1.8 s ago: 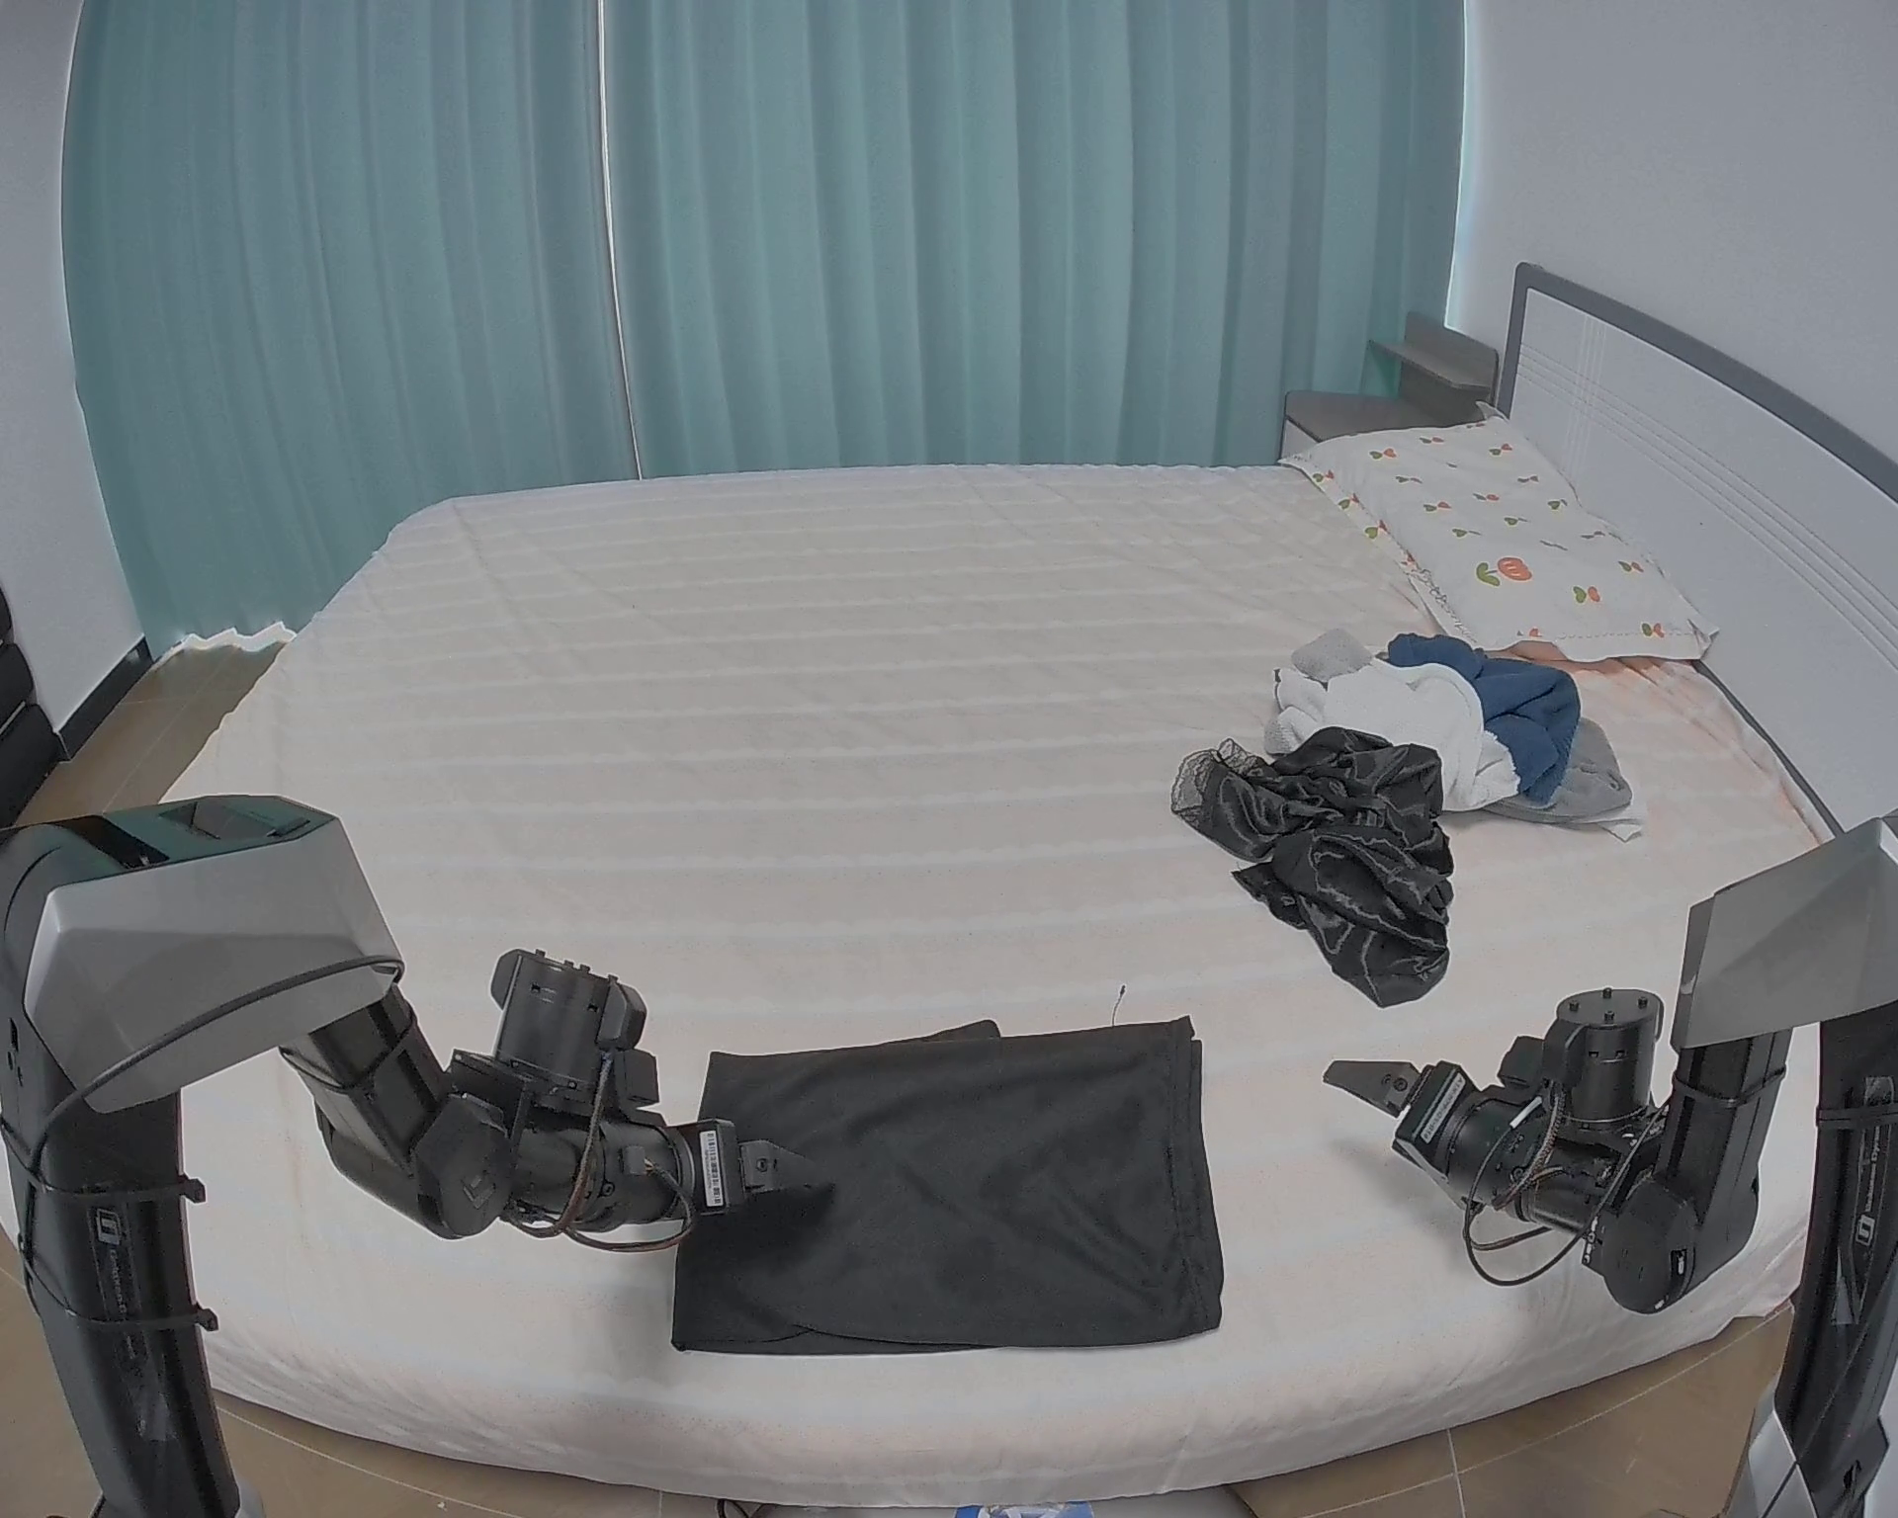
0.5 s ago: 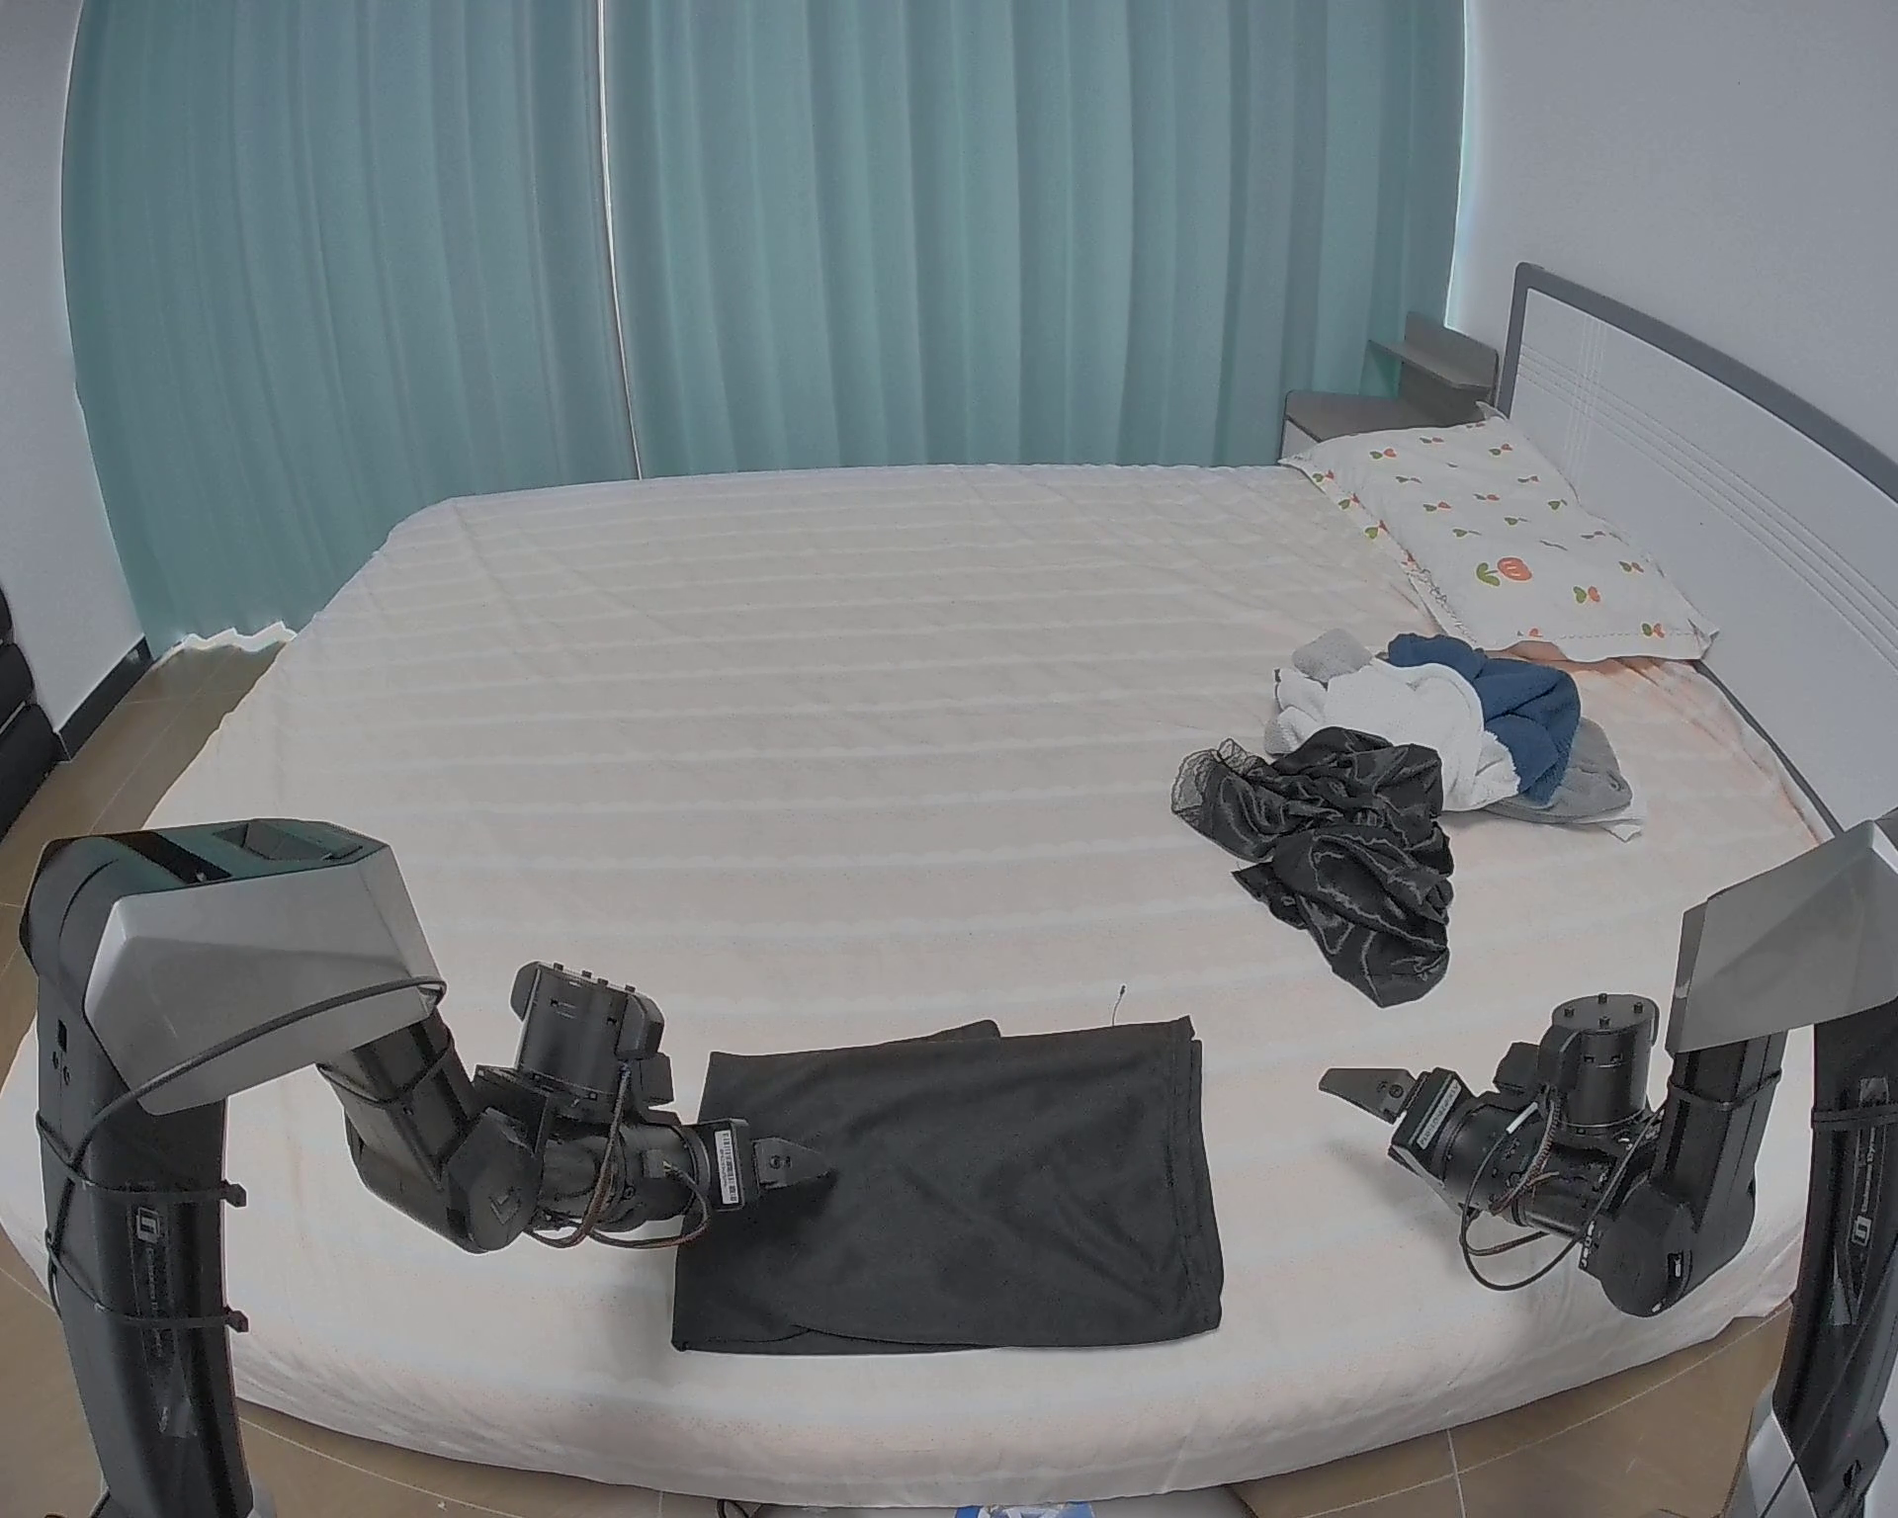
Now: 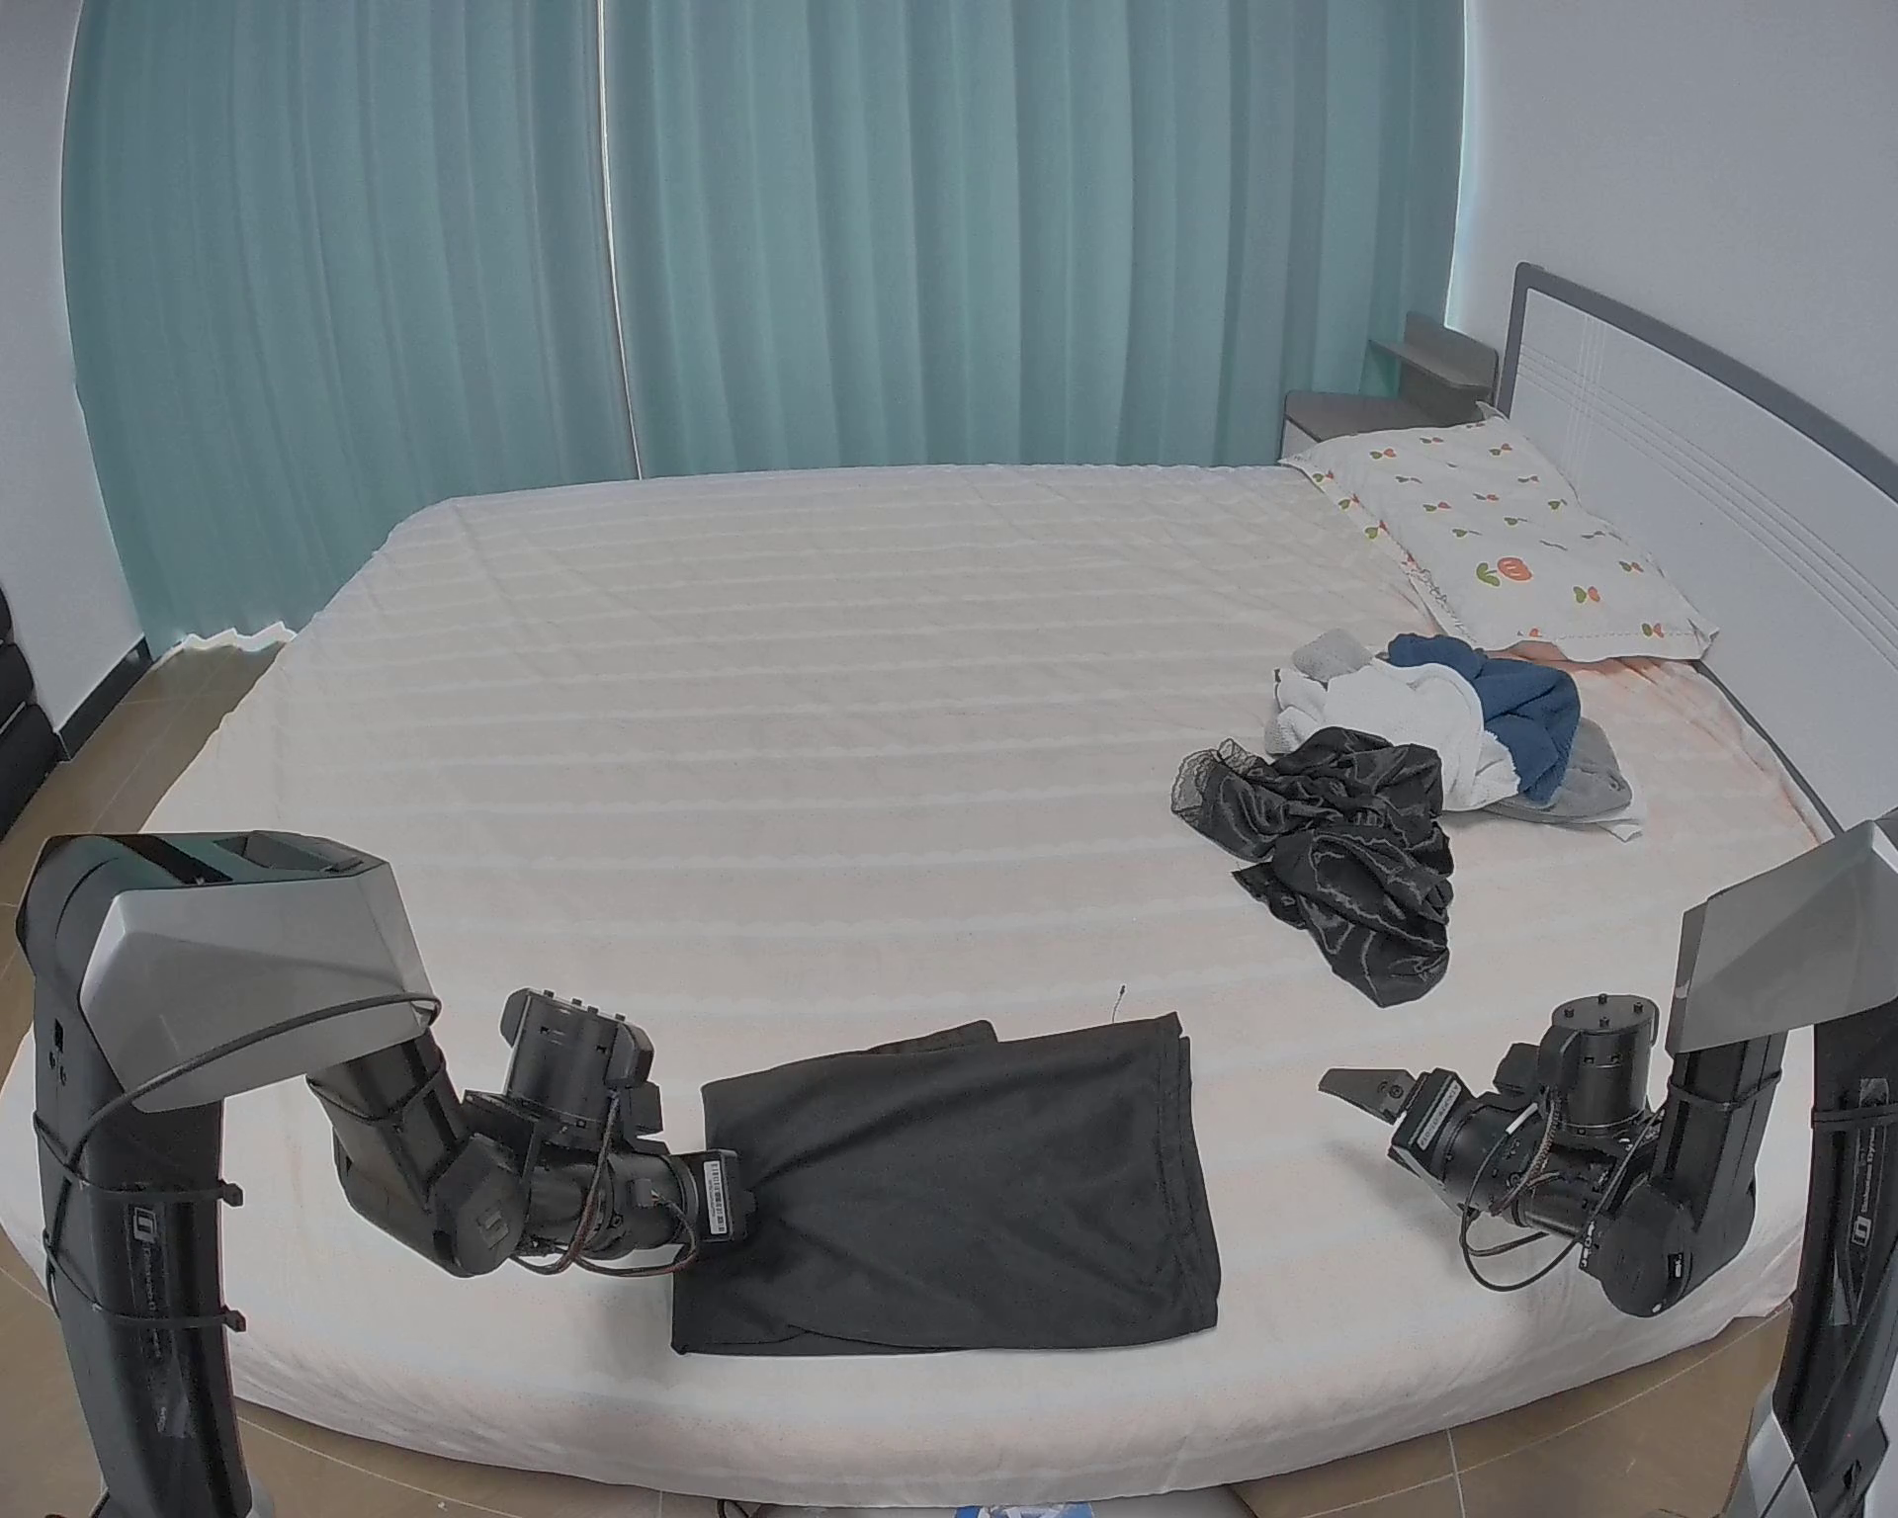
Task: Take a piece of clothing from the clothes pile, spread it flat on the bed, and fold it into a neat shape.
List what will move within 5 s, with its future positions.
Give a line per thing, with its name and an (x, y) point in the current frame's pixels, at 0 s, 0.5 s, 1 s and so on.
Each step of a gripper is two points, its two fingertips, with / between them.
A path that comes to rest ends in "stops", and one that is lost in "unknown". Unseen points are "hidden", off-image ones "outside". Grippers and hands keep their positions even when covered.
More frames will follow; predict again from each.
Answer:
folded black trousers: (952, 1195) (949, 1195) (960, 1205) (961, 1218) (957, 1232) (952, 1245) (953, 1241) (955, 1236) (952, 1199) (952, 1162) (952, 1135)
robot's left gripper: (743, 1202)/(751, 1201) (734, 1184)/(742, 1183) (721, 1187)/(729, 1186) (708, 1193)/(716, 1192) (702, 1192)/(710, 1191) (708, 1201)/(716, 1200) (658, 1215)/(762, 1202) (650, 1216)/(771, 1201) (654, 1233)/(775, 1221) (668, 1255)/(792, 1246) (691, 1240)/(813, 1222)

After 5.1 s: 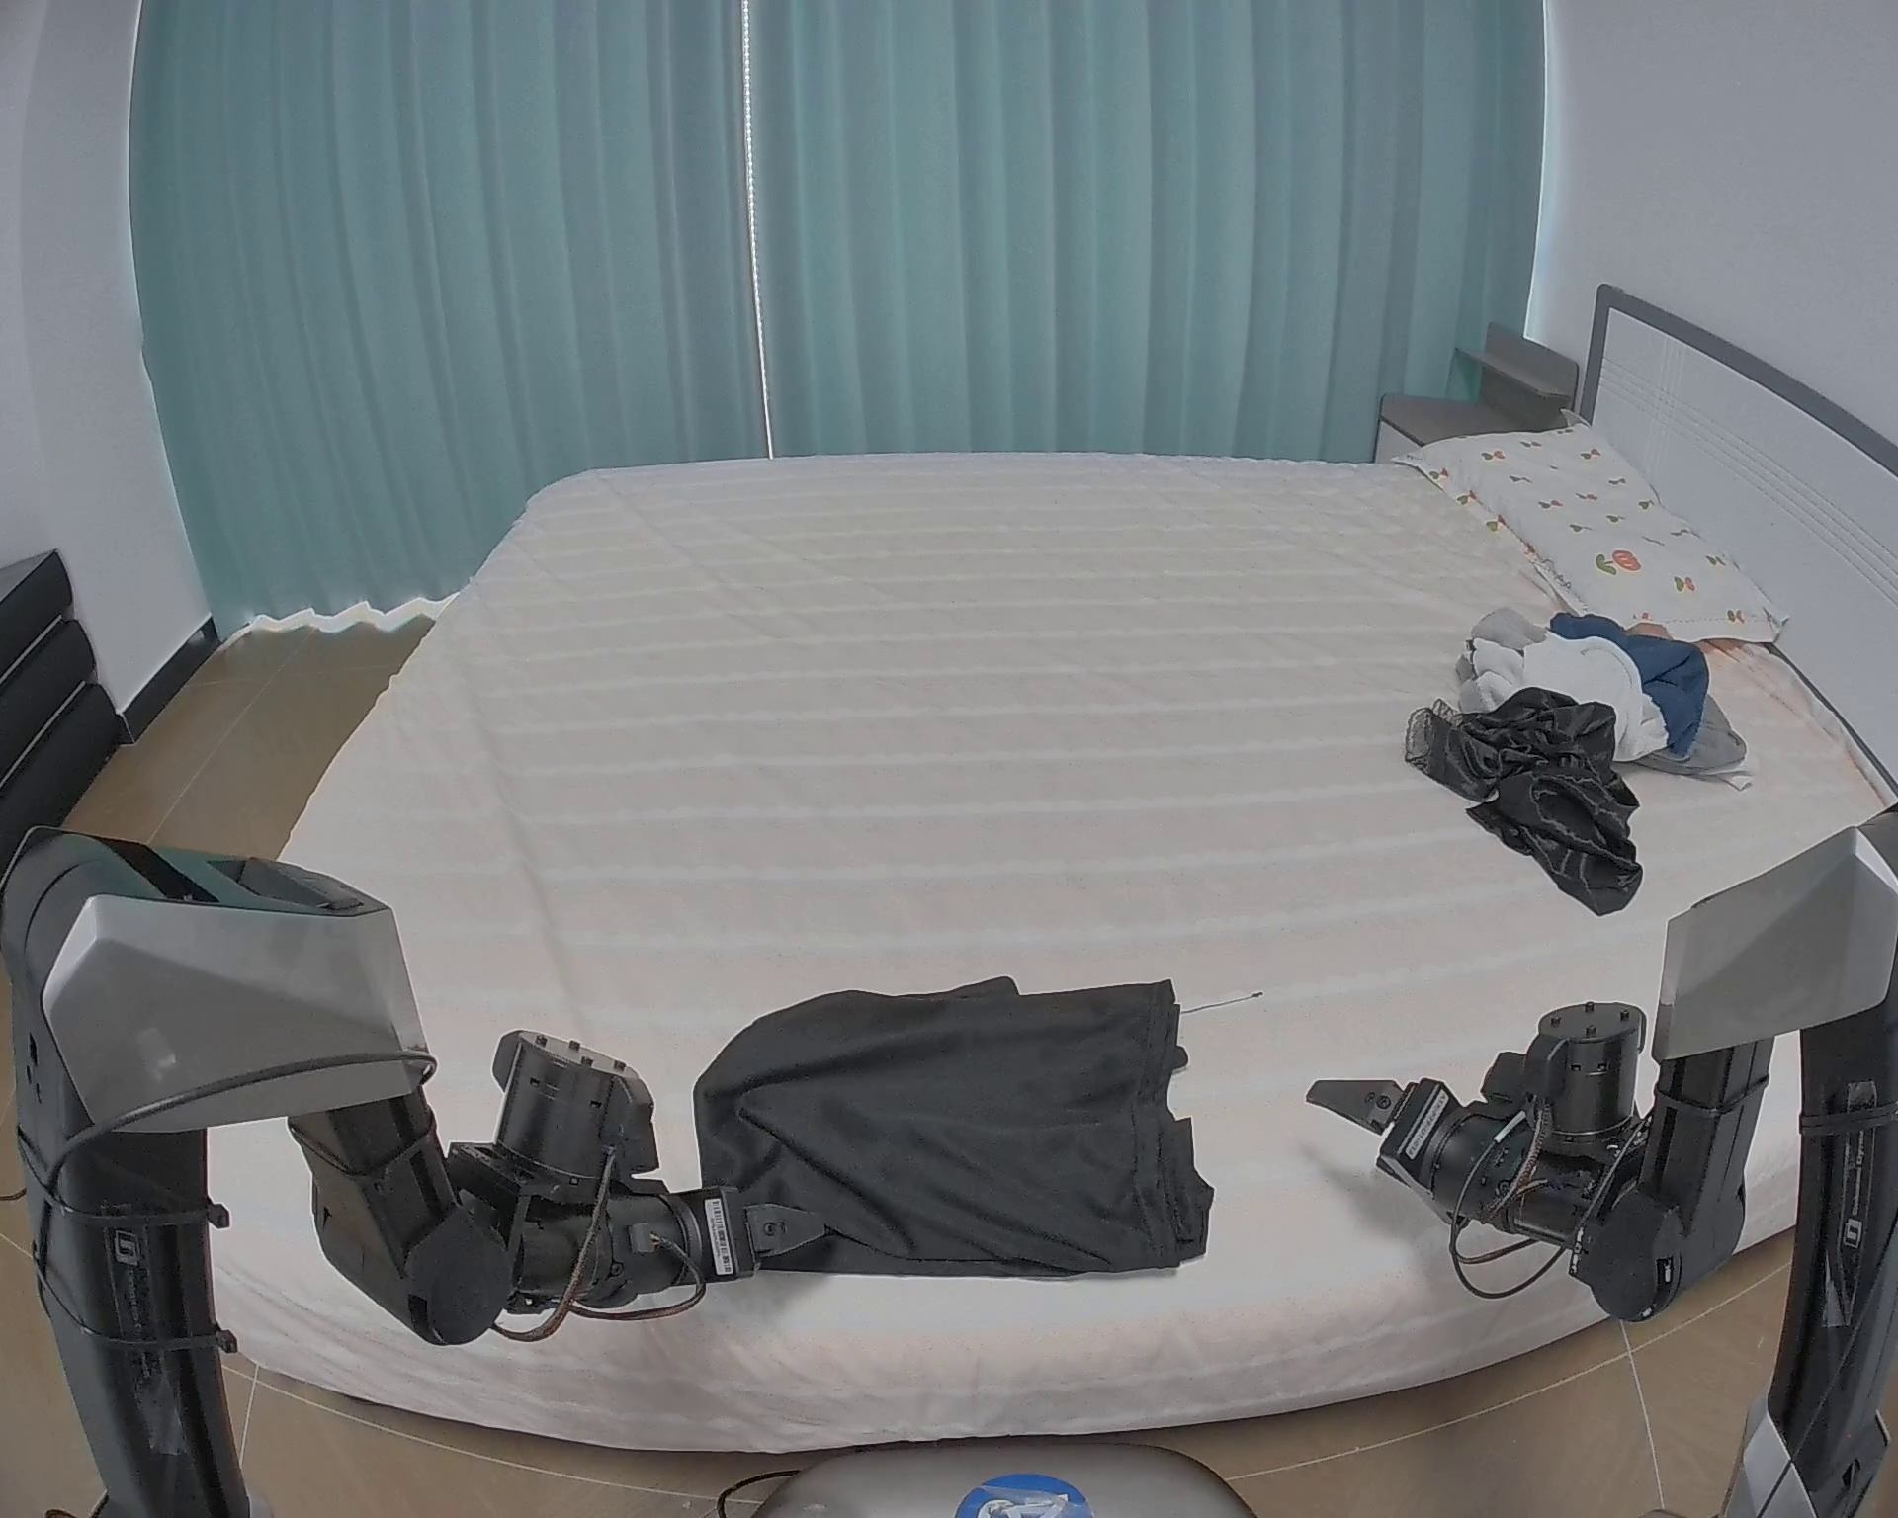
folded black trousers: (952, 1133) (952, 1133) (947, 1135) (944, 1138) (950, 1143) (953, 1144) (955, 1151) (955, 1184) (955, 1209) stops
robot's left gripper: (694, 1240)/(818, 1224) (737, 1247)/(752, 1245) (729, 1259)/(737, 1258) (714, 1270)/(722, 1270) (712, 1282)/(723, 1282) (650, 1258)/(779, 1237) (609, 1196)/(729, 1158) (647, 1124)/(756, 1064) (701, 1097)/(813, 1043) (747, 1072)/(754, 1068) (739, 1060)/(746, 1056)
robot's right gripper: (1318, 1083)/(1384, 1151) (1294, 1101)/(1363, 1165) (1160, 1177)/(1249, 1220) (1167, 1226)/(1177, 1229) (1192, 1238)/(1199, 1240) (1159, 1158)/(1259, 1201) (1199, 1089)/(1288, 1150) (1188, 1082)/(1277, 1142) (1154, 1055)/(1244, 1114) (1101, 1021)/(1195, 1080) (1103, 1007)/(1166, 1045)

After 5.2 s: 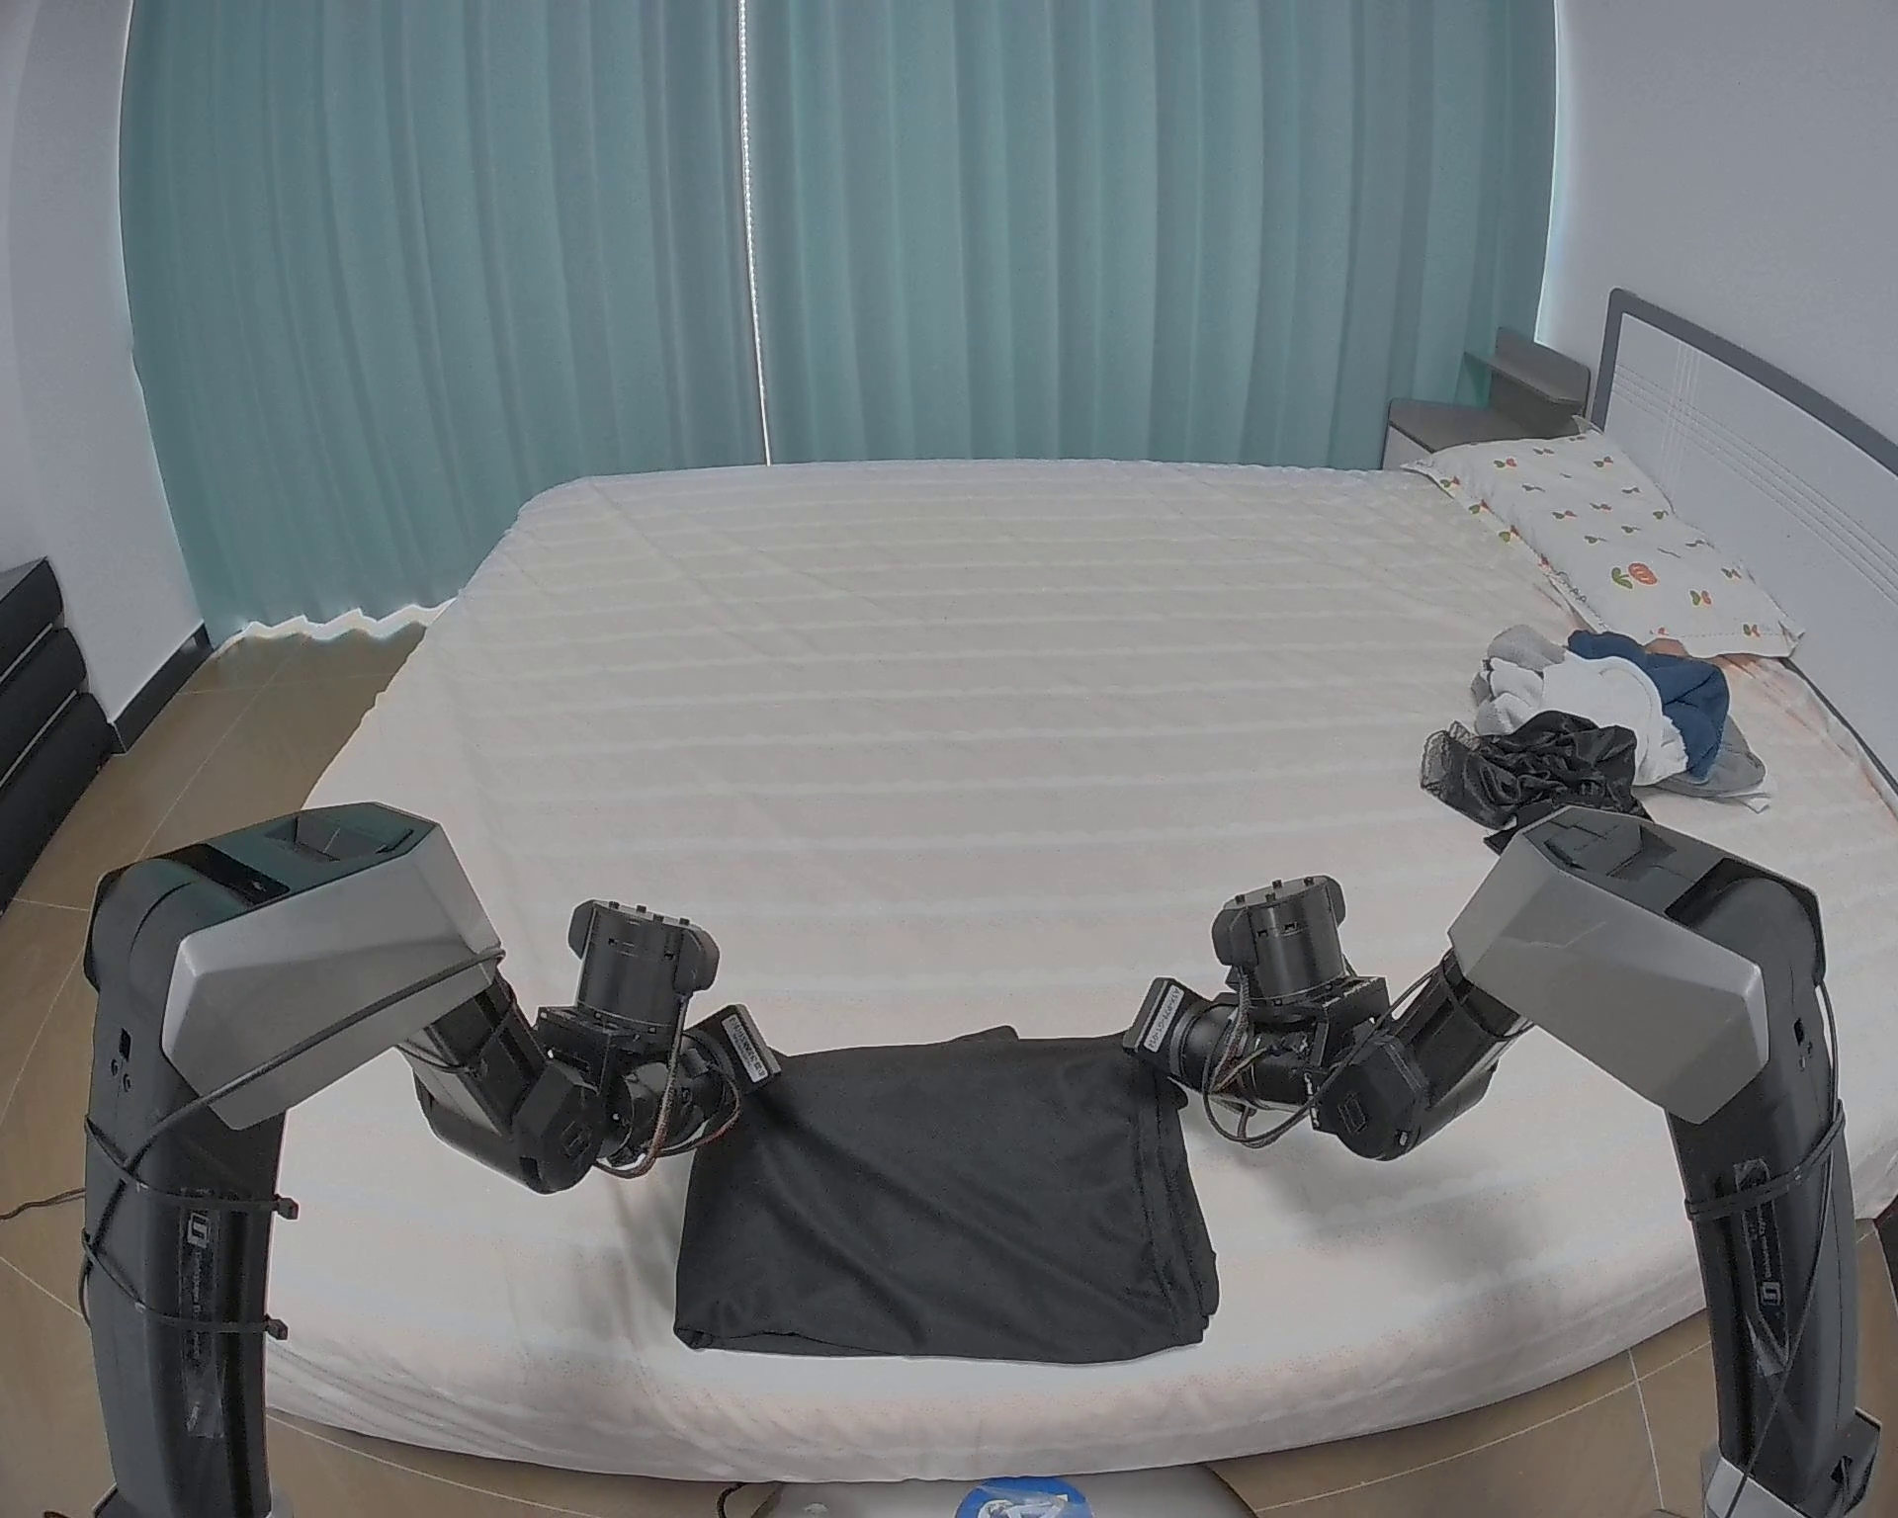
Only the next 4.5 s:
robot's left gripper: (738, 1065)/(745, 1061) (744, 1075)/(750, 1072) (695, 1104)/(806, 1045) (640, 1050)/(748, 978) (513, 965)/(626, 873) (340, 1020)/(446, 933) (120, 1157)/(210, 1138) outside/(86, 1238) (54, 1253)/(171, 1326) (146, 1297)/(284, 1412)
robot's right gripper: (1135, 1026)/(1142, 1030) (1149, 1016)/(1155, 1020) (1113, 983)/(1208, 1041) (1216, 914)/(1310, 988) (1415, 840)/(1504, 927) (1647, 948)/(1714, 1009) (1844, 1151)/(1892, 1122) outside (1846, 1246)/outside (1784, 1282)/(1889, 1189)

